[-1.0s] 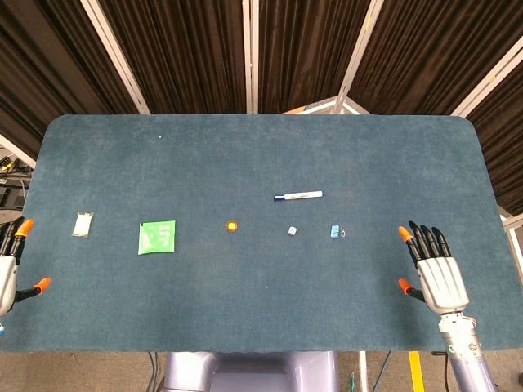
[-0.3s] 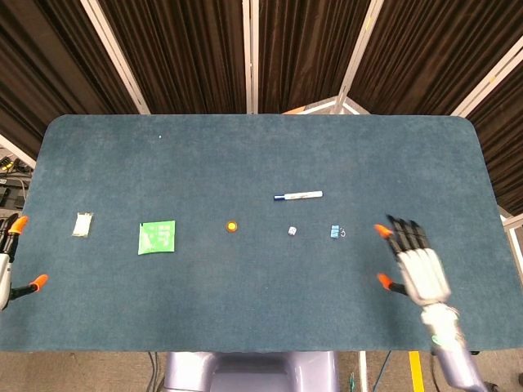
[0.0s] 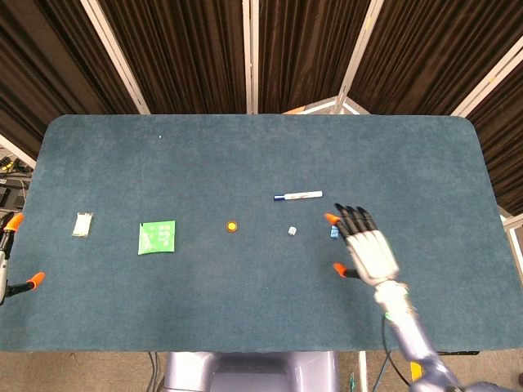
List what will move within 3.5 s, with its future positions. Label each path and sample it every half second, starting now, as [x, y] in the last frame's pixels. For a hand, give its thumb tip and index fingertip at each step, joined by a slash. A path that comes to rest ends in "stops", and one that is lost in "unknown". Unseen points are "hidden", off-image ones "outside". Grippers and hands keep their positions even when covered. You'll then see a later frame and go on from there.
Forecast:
small white die: [292, 231] hidden hidden [292, 231] [292, 231] [289, 230] [288, 219] [305, 209]
left robot hand: [43, 274]/[22, 214] [35, 270]/[10, 212] [36, 268]/[11, 210] [39, 269]/[17, 211] stops
right robot hand: [335, 265]/[325, 215] [275, 253]/[270, 222] [275, 238]/[273, 223] [286, 238]/[285, 225] [291, 237]/[290, 225] [290, 236]/[288, 225] [289, 224]/[287, 214] [306, 219]/[302, 197]

